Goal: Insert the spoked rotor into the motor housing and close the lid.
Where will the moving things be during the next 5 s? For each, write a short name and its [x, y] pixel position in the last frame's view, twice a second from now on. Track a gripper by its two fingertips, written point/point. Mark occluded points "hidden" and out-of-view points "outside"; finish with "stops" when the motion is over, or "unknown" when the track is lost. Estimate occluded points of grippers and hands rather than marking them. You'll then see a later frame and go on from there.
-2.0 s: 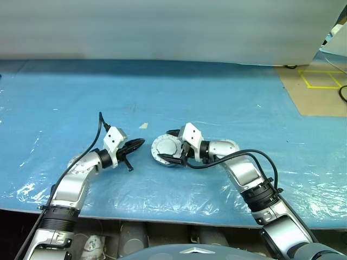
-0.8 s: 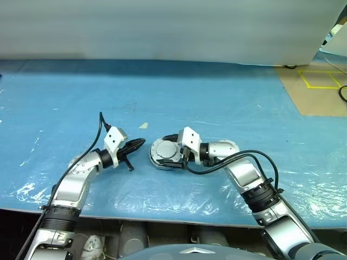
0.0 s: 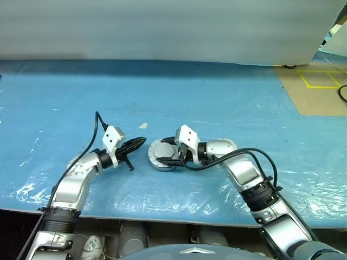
round silver lid: [164, 153] [164, 153] [165, 153] [166, 152] [166, 152] [167, 152] [168, 153] [166, 153] [166, 154] [164, 153] [160, 145]
round motor housing: [164, 155] [164, 155] [165, 155] [166, 154] [166, 154] [167, 154] [168, 155] [166, 155] [166, 156] [165, 156] [161, 148]
left gripper: [145, 138]/[146, 139] [146, 142]/[147, 144] [147, 150]/[148, 152] [155, 152]/[156, 153] [155, 152]/[156, 154] [156, 152]/[157, 154] [156, 153]/[157, 154] [155, 153]/[156, 155] [154, 152]/[155, 154] [150, 144]/[151, 146] [136, 118]/[139, 119]
right gripper: [160, 141]/[156, 159] [161, 141]/[157, 160] [161, 141]/[157, 160] [162, 141]/[158, 160] [163, 140]/[158, 161] [165, 138]/[157, 159] [177, 144]/[167, 156] [176, 154]/[171, 154] [177, 156]/[173, 155] [177, 157]/[173, 155] [173, 150]/[170, 147]

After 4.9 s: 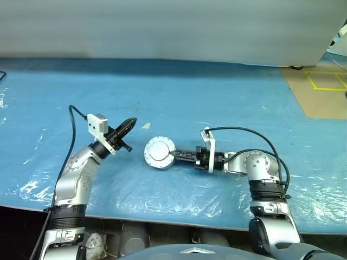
round silver lid: [160, 152] [162, 121] [160, 120] [156, 130] [156, 130] [156, 134] [156, 140] [159, 146] [168, 147] [167, 140] [165, 138]
round motor housing: [160, 154] [162, 123] [160, 123] [157, 133] [156, 133] [157, 136] [156, 141] [159, 147] [168, 148] [167, 142] [165, 140]
left gripper: [135, 118]/[137, 119] [142, 120]/[149, 121] [144, 121]/[153, 119] [150, 128]/[159, 122] [149, 127]/[155, 121] [150, 130]/[156, 125] [151, 137]/[156, 133] [153, 145]/[157, 142] [159, 148]/[164, 145] [158, 140]/[163, 137] [156, 135]/[160, 131]
right gripper: [172, 155]/[169, 153] [173, 129]/[171, 123] [172, 129]/[170, 123] [169, 138]/[167, 132] [168, 138]/[166, 132] [169, 141]/[167, 136] [169, 144]/[166, 139] [171, 144]/[169, 140] [174, 132]/[173, 125] [176, 128]/[174, 119] [174, 129]/[173, 120]

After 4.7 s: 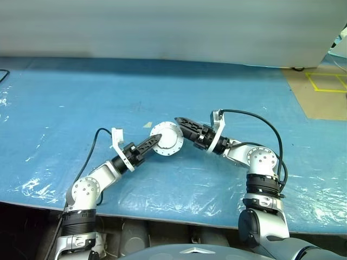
round silver lid: [166, 139] [164, 137] [162, 136] [159, 135] [159, 137] [159, 138] [160, 144] [168, 147] [170, 143] [172, 141] [173, 139]
round motor housing: [166, 140] [164, 139] [162, 138] [159, 136] [159, 138] [159, 140] [160, 145] [168, 148] [170, 145] [172, 142] [173, 140]
left gripper: [157, 138]/[162, 134] [155, 134]/[159, 130] [152, 129]/[156, 125] [149, 126]/[153, 121] [148, 129]/[152, 125] [147, 132]/[150, 128] [146, 142]/[149, 140] [155, 153]/[158, 152] [156, 149]/[160, 147] [158, 146]/[162, 143] [158, 144]/[161, 141]
right gripper: [176, 127]/[175, 118] [174, 129]/[172, 121] [171, 132]/[170, 125] [170, 134]/[168, 128] [170, 134]/[168, 128] [170, 134]/[169, 129] [170, 134]/[168, 129] [173, 133]/[171, 127] [176, 130]/[174, 123] [178, 125]/[177, 116] [177, 122]/[177, 113]

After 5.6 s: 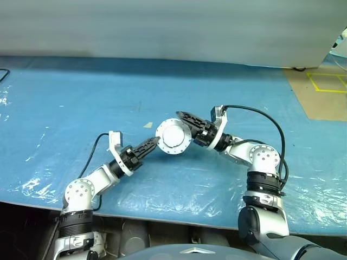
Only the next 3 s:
round silver lid: [173, 136] [156, 121] [122, 108] [99, 109] [92, 115] [89, 116] [89, 116]
round motor housing: [173, 138] [156, 123] [123, 111] [100, 113] [93, 119] [90, 120] [90, 120]
left gripper: [157, 140]/[160, 137] [141, 124]/[142, 119] [110, 115]/[109, 109] [89, 117]/[88, 112] [71, 125]/[73, 116] [75, 120]/[84, 113] [123, 109]/[137, 116]
right gripper: [176, 122]/[176, 112] [171, 122]/[171, 111] [170, 122]/[170, 110] [169, 122]/[169, 111] [168, 122]/[167, 114] [170, 117]/[164, 116] [179, 110]/[166, 117]

